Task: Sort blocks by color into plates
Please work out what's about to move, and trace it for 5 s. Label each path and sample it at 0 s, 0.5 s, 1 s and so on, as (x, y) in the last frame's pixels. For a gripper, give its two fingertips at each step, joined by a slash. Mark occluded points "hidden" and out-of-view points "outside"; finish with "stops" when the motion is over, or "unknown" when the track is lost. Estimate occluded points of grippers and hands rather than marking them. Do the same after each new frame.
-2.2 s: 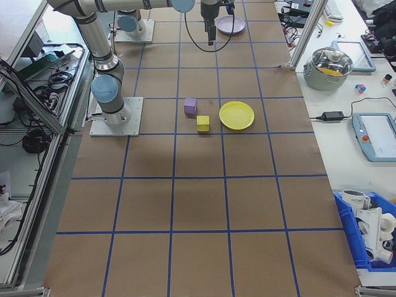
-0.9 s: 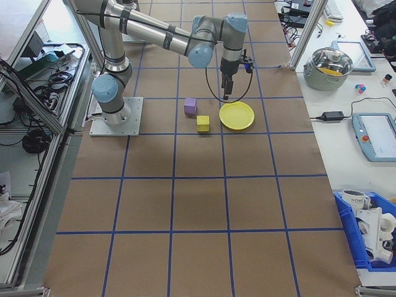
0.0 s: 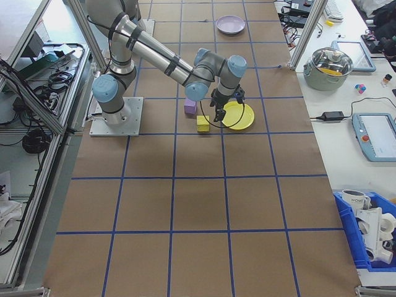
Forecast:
yellow block: (203, 124) (203, 124) (203, 124) (214, 115) (225, 107) (233, 103) (235, 107) stops
right gripper: (216, 121)/(212, 106) (211, 126)/(208, 112) (206, 130)/(204, 117) (217, 121)/(215, 109) (229, 112)/(225, 101) (237, 107)/(233, 97) (239, 111)/(235, 102) (225, 108)/(223, 97) (208, 105)/(209, 91) (201, 106)/(202, 95) (193, 107)/(195, 99)

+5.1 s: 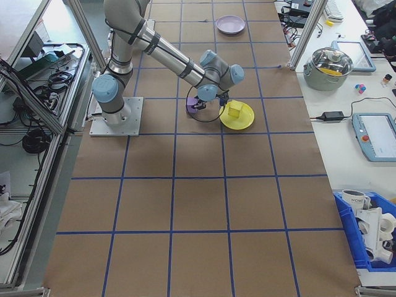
purple block: (192, 105) (197, 84) (203, 63) (206, 48) stops
right gripper: (192, 108)/(194, 99) (197, 86)/(200, 78) (203, 64)/(205, 57) (206, 49)/(208, 41) (203, 47)/(206, 39) (201, 47)/(205, 37) (210, 53)/(212, 43) (219, 59)/(219, 48) (226, 65)/(225, 53) stops

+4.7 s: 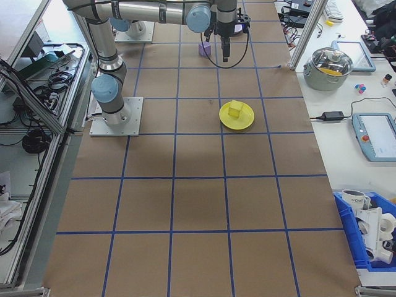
left gripper: (200, 33)/(208, 41) (199, 39)/(208, 43) (198, 46)/(209, 44) (198, 49)/(209, 44) (198, 48)/(209, 44) (198, 49)/(209, 44) (198, 49)/(209, 45) (200, 46)/(209, 42) outside outside outside

